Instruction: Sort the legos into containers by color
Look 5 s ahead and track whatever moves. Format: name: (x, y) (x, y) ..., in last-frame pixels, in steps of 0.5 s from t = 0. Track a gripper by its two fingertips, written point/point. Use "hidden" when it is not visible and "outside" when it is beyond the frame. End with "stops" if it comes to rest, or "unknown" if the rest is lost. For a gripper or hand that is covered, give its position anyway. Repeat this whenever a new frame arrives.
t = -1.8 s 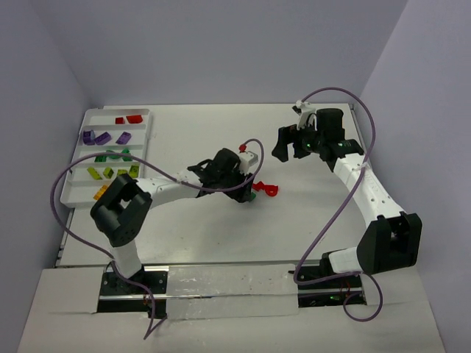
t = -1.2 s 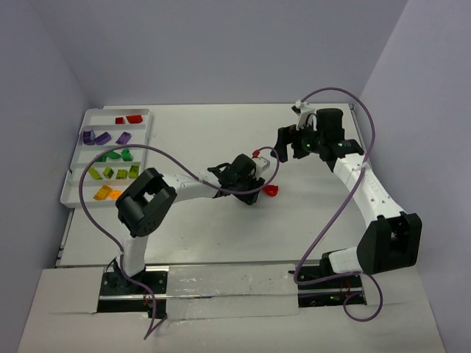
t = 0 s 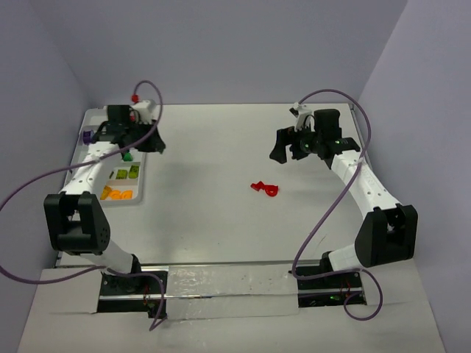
red sloped lego: (261, 185) (261, 185) (261, 185) (261, 185) (261, 185) hidden hidden hidden (260, 186) (253, 175) hidden
robot's left gripper: (162, 146)/(165, 146) (131, 148)/(134, 148) (127, 150)/(133, 150) (135, 139)/(145, 140) (230, 173)/(235, 183) (251, 179)/(250, 190) (264, 183)/(262, 194) (261, 186)/(259, 195) (259, 188)/(259, 193) (243, 162)/(244, 166) (158, 117)/(161, 118)
robot's right gripper: (270, 156)/(289, 149) (267, 156)/(286, 149) (267, 157)/(286, 150) (268, 158)/(287, 151) (292, 169)/(312, 165) (296, 170)/(317, 168) (296, 172)/(316, 169) (296, 172)/(316, 169) (295, 172)/(316, 169) (294, 172)/(314, 169) (290, 171)/(310, 168)

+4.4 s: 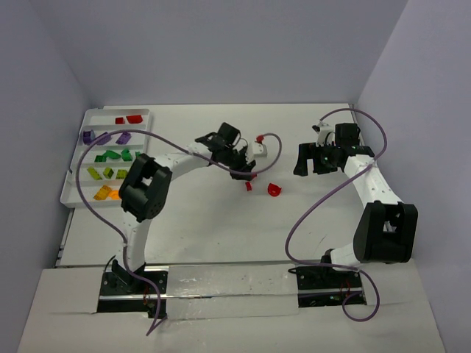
red sloped lego: (253, 175) hidden hidden hidden (110, 121) (103, 124) stops
robot's left gripper: (251, 176)/(251, 179) (179, 124)/(182, 125) (111, 110)/(115, 110) (113, 120)/(116, 119) (108, 115)/(113, 115) (102, 113)/(115, 112) (186, 116)/(197, 121) (240, 179)/(253, 182) (239, 187)/(253, 188) (242, 187)/(248, 188) (221, 176)/(224, 176)

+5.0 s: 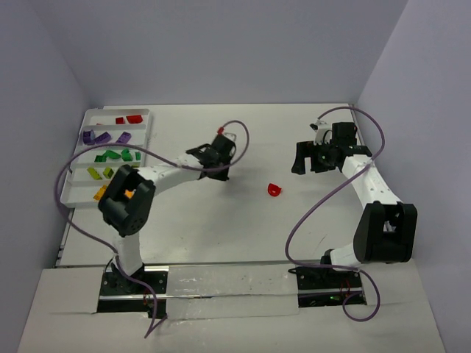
small red lego: hidden (165, 127) hidden hidden (113, 121) stops
rounded red lego: (274, 190) (274, 190) (274, 190) (274, 190) (274, 190) (274, 190) (274, 190) (273, 189) (268, 184) (244, 171) (234, 173)
robot's left gripper: (221, 176)/(224, 176) (125, 117)/(128, 116) (108, 112)/(110, 111) (99, 117)/(104, 115) (94, 112)/(105, 108) (108, 92)/(119, 91) (126, 96)/(136, 96) (140, 102)/(149, 102) (149, 107)/(157, 106) (208, 157)/(213, 156) (224, 168)/(228, 164)
robot's right gripper: (292, 170)/(313, 167) (289, 173)/(308, 170) (287, 174)/(307, 170) (287, 176)/(305, 172) (274, 190)/(289, 180) (275, 198)/(286, 189) (276, 195)/(283, 188) (275, 192)/(281, 187) (274, 186)/(276, 184) (248, 173)/(250, 170) (237, 178)/(239, 175)

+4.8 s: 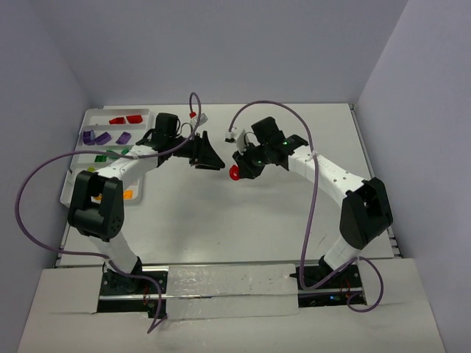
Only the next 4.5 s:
rounded red lego: (235, 172) (231, 174) (230, 176) (217, 172) (115, 105) (101, 112) (100, 113) (104, 119) (104, 120) hidden
robot's left gripper: (220, 167)/(225, 165) (226, 171)/(230, 167) (229, 171)/(231, 170) (222, 169)/(222, 169) (119, 108)/(120, 107) (99, 111)/(101, 110) (98, 109)/(99, 109) (95, 115)/(106, 111) (101, 80)/(123, 78) (145, 127)/(167, 128)
robot's right gripper: (239, 176)/(241, 173) (235, 177)/(237, 173) (234, 177)/(236, 174) (230, 180)/(241, 164) (243, 163)/(258, 146) (246, 163)/(262, 148) (246, 165)/(261, 151) (246, 165)/(261, 151) (250, 155)/(268, 143) (270, 150)/(294, 144)

